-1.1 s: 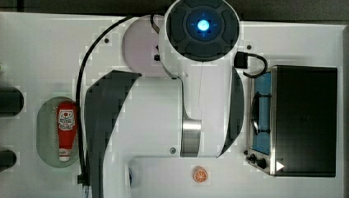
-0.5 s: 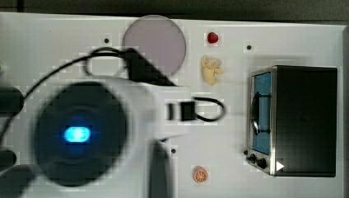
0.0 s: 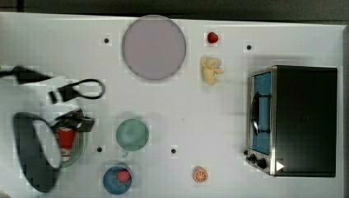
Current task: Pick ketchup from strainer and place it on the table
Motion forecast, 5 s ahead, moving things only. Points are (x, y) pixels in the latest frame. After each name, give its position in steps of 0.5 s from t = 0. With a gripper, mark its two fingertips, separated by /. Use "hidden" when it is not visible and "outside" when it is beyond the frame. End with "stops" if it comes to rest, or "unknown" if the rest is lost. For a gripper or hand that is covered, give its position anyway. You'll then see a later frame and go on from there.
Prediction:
red ketchup bottle: (67, 129) (67, 129) (67, 129) (67, 129) (67, 129) (67, 126) (64, 120) (63, 108) (123, 93) (175, 101) hidden
gripper: (86, 121)/(53, 109) (54, 137)/(22, 134) (59, 132)/(31, 134) (71, 134)/(45, 135) (78, 135)/(54, 134) (77, 131)/(61, 130) (67, 127)/(50, 125) (67, 119)/(47, 114) (122, 100)/(105, 90) (192, 105)/(180, 91) (201, 122)/(188, 104)

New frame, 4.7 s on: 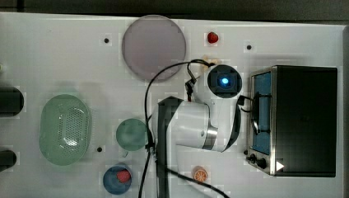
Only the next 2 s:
gripper: (203, 111)/(193, 97) (194, 130)/(180, 112) (190, 117)/(172, 98) (194, 84)/(167, 55) (194, 96)/(167, 67)

